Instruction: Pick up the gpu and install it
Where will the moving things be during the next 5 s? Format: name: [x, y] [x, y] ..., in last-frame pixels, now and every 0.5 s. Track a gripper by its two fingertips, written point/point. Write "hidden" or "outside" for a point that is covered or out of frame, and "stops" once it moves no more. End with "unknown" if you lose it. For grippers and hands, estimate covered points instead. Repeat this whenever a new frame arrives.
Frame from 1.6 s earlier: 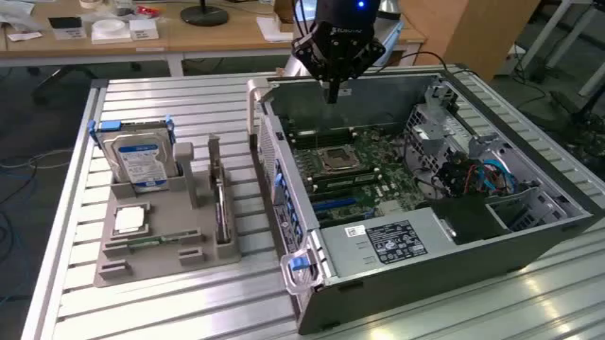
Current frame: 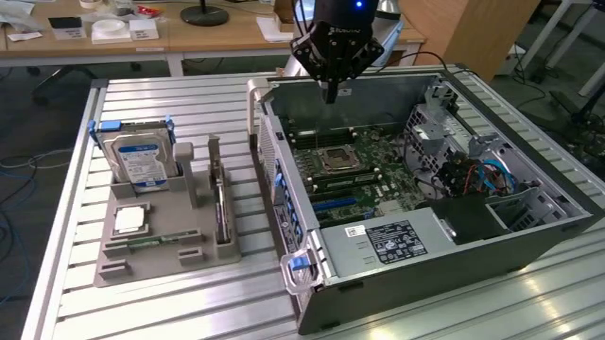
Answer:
gripper: [328, 100]/[328, 100] [321, 100]/[321, 100] [310, 101]/[309, 101] [298, 103]/[297, 103] [285, 104]/[285, 104] [271, 105]/[271, 105] [258, 106]/[257, 106] [240, 108]/[240, 108] [228, 109]/[227, 109] [220, 110]/[219, 110] [219, 110]/[218, 110]

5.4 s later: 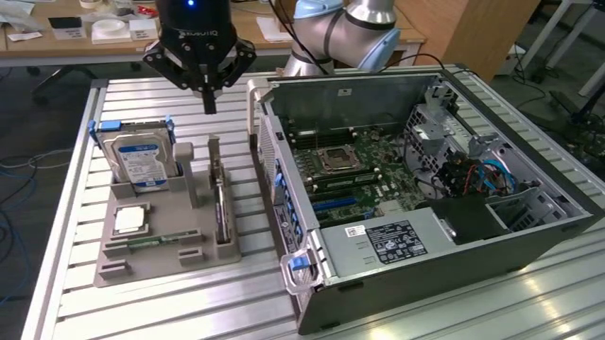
gripper: [212, 111]/[212, 111] [207, 111]/[207, 111] [207, 114]/[207, 114] [207, 119]/[207, 119] [207, 125]/[207, 125] [208, 131]/[207, 131] [208, 136]/[207, 136] [208, 136]/[207, 136] [208, 137]/[207, 137] [208, 142]/[208, 142] [209, 145]/[208, 145]

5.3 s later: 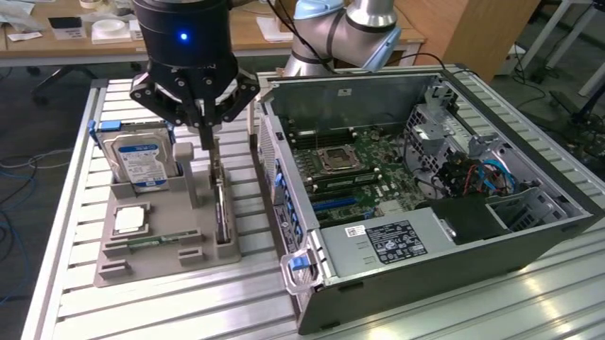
gripper: [209, 146]/[208, 146] [207, 148]/[207, 148] [204, 149]/[203, 149] [202, 149]/[201, 149] [201, 149]/[201, 149] [201, 149]/[201, 149] [206, 149]/[197, 150] [213, 148]/[189, 150] [215, 148]/[188, 151] [215, 153]/[189, 155] [216, 158]/[190, 161]

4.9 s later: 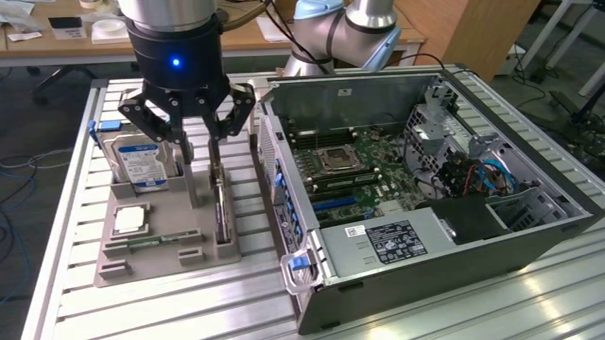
gripper: [216, 157]/[190, 159] [216, 161]/[191, 164] [216, 161]/[191, 164] [217, 164]/[191, 166] [217, 167]/[192, 170] [217, 167]/[192, 170] [218, 171]/[193, 173] [218, 176]/[194, 178] [219, 180]/[195, 182] stops

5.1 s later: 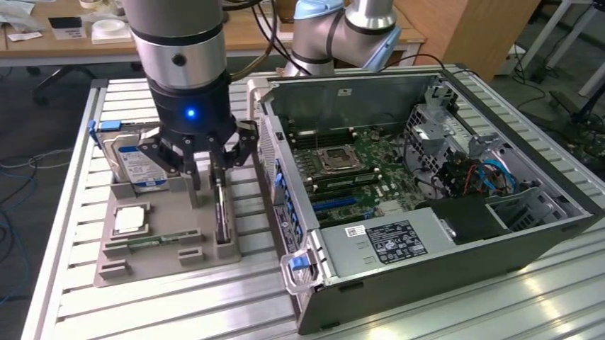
gripper: [222, 183]/[198, 186] [225, 187]/[202, 189] [228, 190]/[205, 193] [228, 194]/[206, 196] stops

